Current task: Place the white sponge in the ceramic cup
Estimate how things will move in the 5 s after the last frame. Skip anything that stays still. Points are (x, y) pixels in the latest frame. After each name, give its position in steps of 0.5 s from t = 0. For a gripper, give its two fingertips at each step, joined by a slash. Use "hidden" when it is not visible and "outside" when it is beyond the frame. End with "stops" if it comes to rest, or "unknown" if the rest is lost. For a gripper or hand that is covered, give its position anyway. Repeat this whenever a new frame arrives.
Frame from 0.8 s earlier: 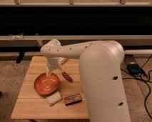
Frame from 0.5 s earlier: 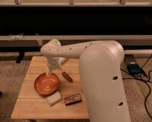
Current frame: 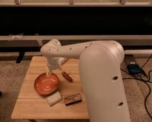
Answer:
orange ceramic bowl: (47, 84) (47, 84) (47, 84) (47, 84) (47, 84) (47, 84) (47, 84) (47, 84) (46, 84) (46, 82) (45, 80)
robot's right gripper: (48, 77)/(62, 72) (48, 77)/(62, 72) (48, 77)/(62, 71) (48, 77)/(62, 71) (48, 77)/(62, 71) (45, 90)/(57, 79) (44, 107)/(55, 92) (49, 110)/(60, 96) (48, 108)/(58, 94) (47, 106)/(56, 91) (46, 104)/(54, 90)

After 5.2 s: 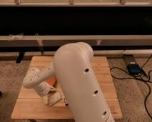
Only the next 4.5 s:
white sponge: (54, 99) (56, 99) (56, 94) (59, 87) (68, 77) (72, 73) (79, 73) (84, 75) (86, 76) (86, 76)
robot's right gripper: (46, 104)/(54, 91) (49, 100)/(51, 96) (50, 95)/(50, 94) (51, 85)/(52, 84) (62, 74)/(63, 73) (67, 68)/(68, 67) (75, 68)/(76, 68) (75, 70)/(84, 68) (75, 71)/(91, 68) (76, 70)/(92, 68)

